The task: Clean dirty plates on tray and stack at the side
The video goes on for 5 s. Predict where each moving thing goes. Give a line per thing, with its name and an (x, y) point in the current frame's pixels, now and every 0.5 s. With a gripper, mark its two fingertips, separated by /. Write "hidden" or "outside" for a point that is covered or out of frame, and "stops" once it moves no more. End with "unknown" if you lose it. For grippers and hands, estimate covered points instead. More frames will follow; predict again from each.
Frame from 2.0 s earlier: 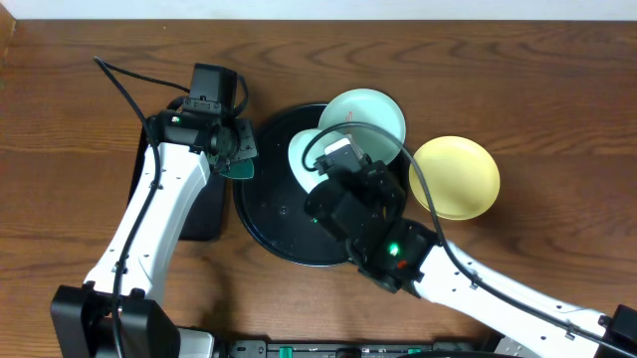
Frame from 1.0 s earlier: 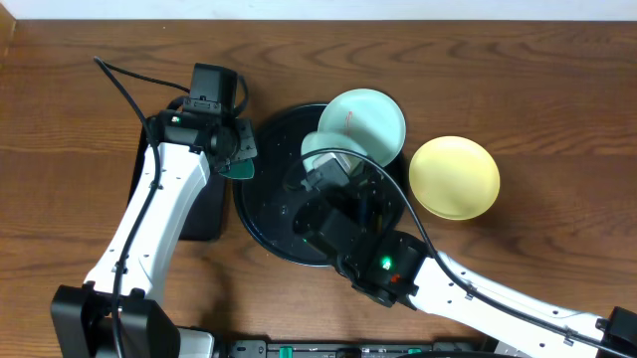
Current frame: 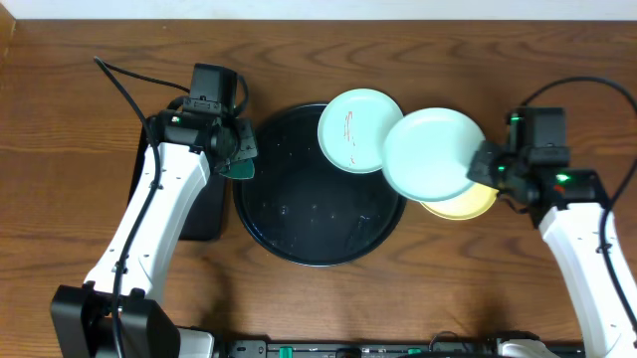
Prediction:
mint green plate: (434, 155) (446, 166) (455, 175) stops
mint green plate: (361, 130) (361, 130) (361, 130) (361, 130) (361, 131) (345, 142) (325, 163) (323, 174) stops
green and yellow sponge: (235, 159) (235, 159) (235, 159) (235, 159) (235, 159) (235, 159) (235, 159) (237, 159) (257, 163) (281, 166) (297, 174)
robot's left gripper: (233, 146)/(236, 145) (233, 146)/(236, 145) (233, 146)/(236, 145) (234, 146)/(236, 145) (234, 145)/(236, 145) (234, 145)/(236, 145) (234, 145)/(236, 145) (235, 145)/(237, 145) (258, 149)/(261, 149) (278, 156)/(280, 156) (298, 169)/(301, 169)
robot's right gripper: (484, 161)/(484, 161) (502, 185)/(502, 185) (470, 152)/(485, 159) (408, 110)/(439, 112) (399, 122)/(408, 123) (398, 131)/(398, 131) (361, 158)/(361, 158) (362, 163)/(370, 163) (363, 167)/(370, 167) stops

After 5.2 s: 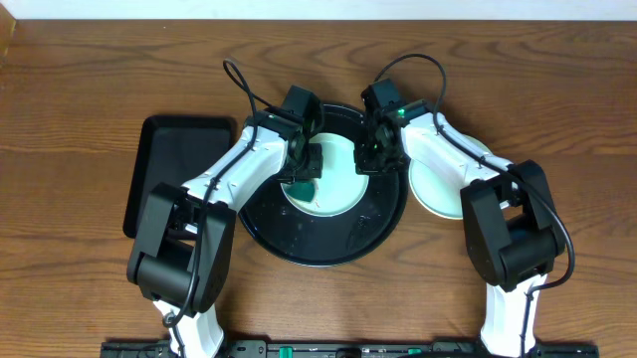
mint green plate: (324, 174) (316, 179) (314, 181) (314, 181) (312, 181) (312, 181) (312, 181) (315, 182) (335, 150) (346, 129) (348, 134)
green and yellow sponge: (303, 179) (312, 159) (298, 178) (315, 182) (296, 182) (317, 186) (263, 164) (234, 161) (225, 141) (217, 117) (217, 118)
robot's left gripper: (305, 173)/(307, 173) (310, 148)/(312, 148) (299, 176)/(301, 176) (321, 175)/(323, 176) (290, 179)/(292, 179) (323, 178)/(324, 179) (261, 157)/(263, 157) (231, 153)/(233, 153) (223, 128)/(225, 127) (217, 104)/(220, 104) (217, 105)/(219, 104)
robot's right gripper: (365, 169)/(365, 169) (357, 174)/(357, 174) (355, 175)/(355, 175) (355, 175)/(355, 175) (354, 176)/(354, 176) (354, 176)/(354, 176) (354, 176)/(354, 176) (358, 174)/(358, 174) (376, 130)/(376, 130) (370, 124)/(370, 124) (377, 120)/(377, 120)

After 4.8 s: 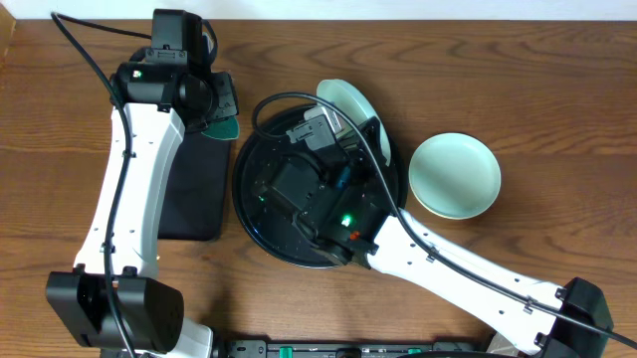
mint green plate: (353, 123) (339, 150) (325, 173) (404, 161) (462, 169) (455, 174) stops
green and yellow sponge: (217, 117) (217, 118) (217, 119) (216, 123) (215, 124) (200, 133) (196, 158) (192, 183) stops
robot's left gripper: (217, 104)/(219, 104) (217, 106)/(220, 106) (217, 108)/(219, 107) (215, 112)/(218, 111) (215, 112)/(218, 111) (196, 122)/(199, 121) (177, 161)/(180, 160) (178, 178)/(196, 174) (151, 143)/(187, 132) (143, 135)/(181, 124) (143, 135)/(181, 124)
robot's right gripper: (375, 121)/(375, 121) (370, 126)/(370, 126) (363, 145)/(363, 145) (456, 145)/(456, 145) (509, 168)/(509, 168) (487, 171)/(515, 177) (465, 151)/(498, 155) (464, 154)/(498, 159) (467, 131)/(519, 137) (514, 118)/(584, 122) (525, 138)/(600, 144)

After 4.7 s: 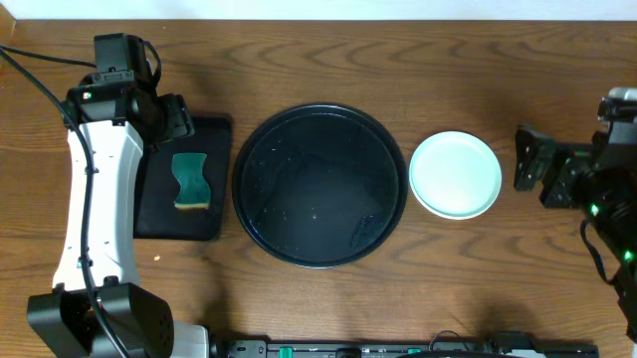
robot's left gripper: (143, 135)/(182, 124) (143, 136)/(182, 124) (143, 136)/(182, 124) (143, 136)/(182, 124) (143, 136)/(182, 124) (141, 135)/(181, 123) (102, 140)/(150, 124) (156, 190)/(199, 185) (161, 196)/(204, 193) stops
robot's right gripper: (519, 131)/(592, 135) (525, 125)/(599, 130) (483, 182)/(543, 182) (467, 200)/(522, 197) (464, 204)/(518, 202) stops

